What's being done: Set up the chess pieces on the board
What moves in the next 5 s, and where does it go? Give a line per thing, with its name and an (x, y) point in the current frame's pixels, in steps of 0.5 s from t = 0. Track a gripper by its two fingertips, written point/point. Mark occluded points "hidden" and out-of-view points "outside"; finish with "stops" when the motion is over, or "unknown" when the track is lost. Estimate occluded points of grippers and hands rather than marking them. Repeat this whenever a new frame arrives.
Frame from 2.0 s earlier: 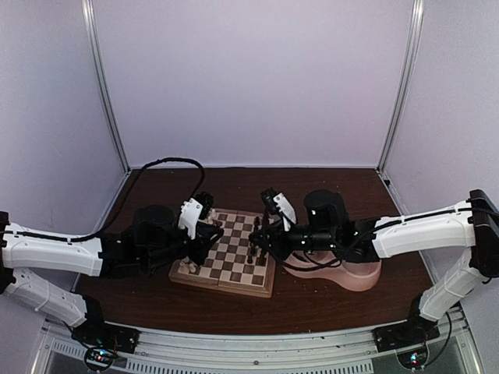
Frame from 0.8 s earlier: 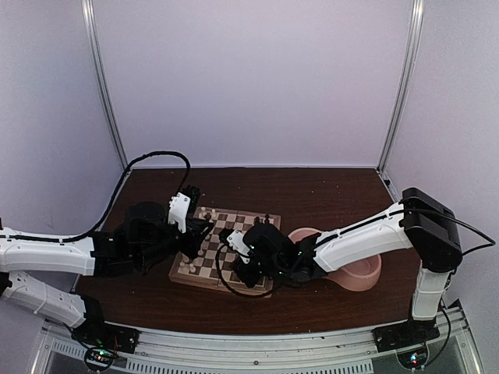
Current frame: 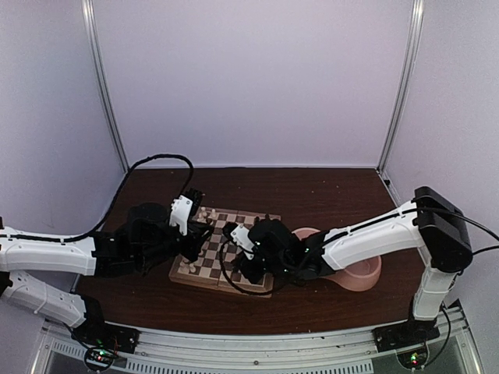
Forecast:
left gripper: (214, 229)/(213, 226) (220, 233)/(218, 230) (220, 234)/(219, 231) (217, 232)/(216, 229) (209, 226)/(208, 223) (201, 221)/(200, 218) (203, 223)/(202, 219) (206, 225)/(205, 222) (209, 228)/(208, 225) stops
right gripper: (233, 266)/(233, 261) (240, 253)/(240, 248) (234, 259)/(235, 254) (229, 267)/(230, 261) (231, 268)/(231, 263) (232, 270)/(232, 264) (239, 272)/(239, 268) (248, 275)/(248, 271) (255, 278)/(255, 274) stops

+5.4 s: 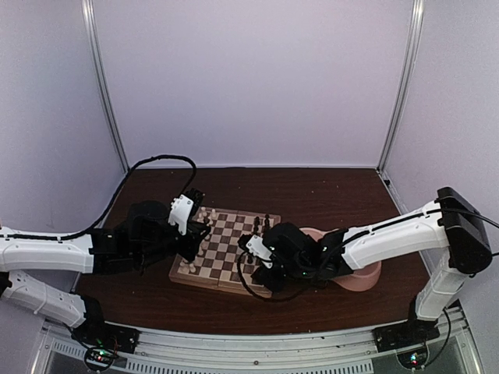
dark chess pawn: (207, 221) (216, 235) (221, 256) (223, 268) (225, 273) (225, 274) (227, 274) (227, 274) (228, 273) (237, 263) (246, 260)
left gripper: (211, 229)/(210, 226) (220, 242)/(218, 239) (223, 263)/(222, 260) (224, 271)/(224, 268) (224, 276)/(225, 272) (225, 275)/(226, 271) (227, 277)/(228, 272) (229, 276)/(230, 272) (229, 276)/(230, 272) (239, 264)/(240, 260) (248, 260)/(249, 257)
right gripper: (253, 279)/(253, 273) (257, 255)/(257, 249) (251, 256)/(252, 250) (252, 253)/(252, 248) (252, 252)/(253, 247) (252, 252)/(253, 247) (252, 252)/(253, 247) (252, 252)/(253, 247) (252, 252)/(253, 247) (257, 250)/(258, 245) (263, 248)/(264, 243)

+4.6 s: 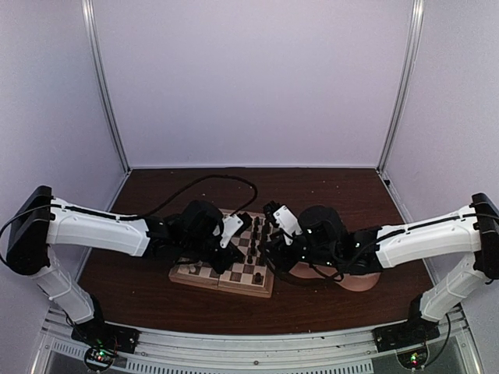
dark chess pawn: (241, 259) (248, 260) (246, 266) stops
left gripper: (242, 259)/(244, 256) (249, 260)/(251, 257) (247, 266)/(248, 263) (250, 265)/(252, 262) (251, 267)/(253, 264) (250, 268)/(252, 265) (248, 270)/(251, 264) (242, 267)/(246, 260) (231, 249)/(233, 245) (228, 244)/(229, 241) (228, 245)/(230, 241)
right gripper: (259, 249)/(260, 245) (265, 247)/(266, 242) (265, 247)/(266, 242) (265, 247)/(266, 242) (265, 247)/(266, 242) (266, 247)/(266, 242) (267, 244)/(268, 240) (273, 240)/(274, 235) (298, 239)/(298, 233) (297, 250)/(294, 245) (299, 252)/(295, 247)

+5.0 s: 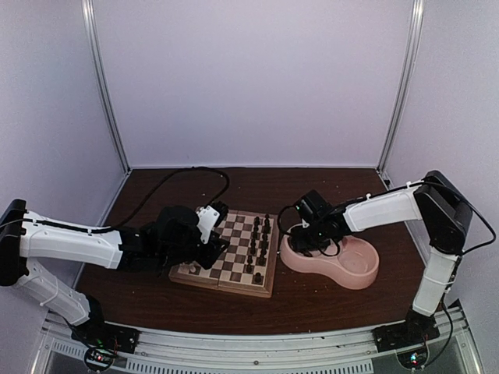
left gripper: (228, 245)/(230, 242) (229, 245)/(230, 242) (229, 245)/(231, 242) (229, 245)/(231, 242) (229, 245)/(230, 242) (228, 246)/(230, 243) (227, 245)/(228, 242) (222, 242)/(223, 238) (222, 233)/(223, 230) (225, 224)/(227, 221) (227, 223)/(229, 220)
right gripper: (299, 252)/(296, 247) (304, 242)/(301, 237) (307, 238)/(304, 233) (301, 249)/(297, 244) (300, 244)/(297, 239) (306, 236)/(303, 230) (311, 236)/(308, 230) (320, 234)/(317, 229) (320, 234)/(317, 229) (309, 242)/(304, 238) (307, 251)/(301, 248)

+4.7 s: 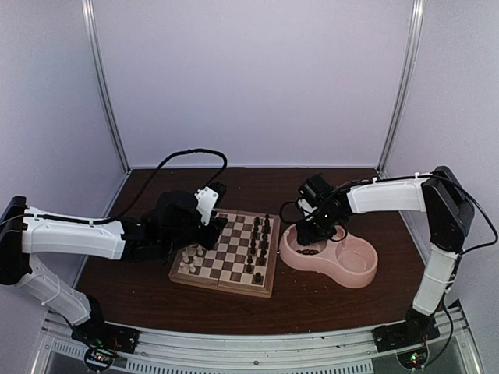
dark chess bishop: (308, 252) (311, 256) (313, 260) (313, 256) (311, 241) (307, 237) (285, 244) (267, 250) (261, 251) (262, 249) (262, 246)
left gripper: (226, 222)/(228, 219) (228, 224)/(229, 221) (229, 225)/(231, 222) (229, 224)/(231, 221) (229, 224)/(231, 221) (242, 231)/(243, 228) (257, 242)/(258, 237) (263, 250)/(264, 244) (262, 252)/(263, 248) (261, 250)/(262, 246) (258, 244)/(259, 241)
right gripper: (304, 245)/(299, 242) (309, 255)/(303, 252) (313, 262)/(307, 260) (312, 256)/(308, 255) (310, 242)/(306, 240) (305, 236)/(302, 233) (285, 244)/(284, 240) (269, 252)/(269, 248) (263, 254)/(263, 250) (262, 256)/(263, 252) (266, 253)/(267, 249)

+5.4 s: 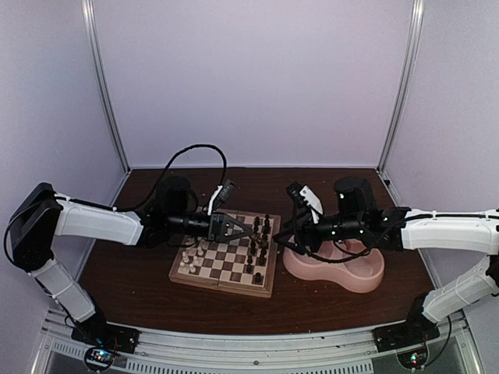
dark chess bishop: (259, 240) (250, 232) (235, 221) (232, 221) (232, 221) (233, 220) (254, 219) (272, 244) (270, 258) (265, 261) (262, 264)
left gripper: (253, 235)/(253, 231) (239, 227)/(239, 224) (224, 218)/(224, 214) (222, 217)/(222, 214) (221, 217)/(221, 213) (222, 218)/(222, 213) (216, 219)/(216, 213) (210, 220)/(211, 215) (200, 215)/(201, 210) (190, 211)/(190, 206) (181, 209)/(182, 204)
right gripper: (274, 239)/(274, 236) (264, 221)/(264, 218) (246, 229)/(246, 226) (241, 229)/(241, 226) (237, 227)/(237, 223) (239, 226)/(239, 223) (258, 223)/(258, 220) (276, 247)/(273, 243) (273, 259)/(269, 257) (268, 262)/(264, 260) (264, 265)/(260, 263)

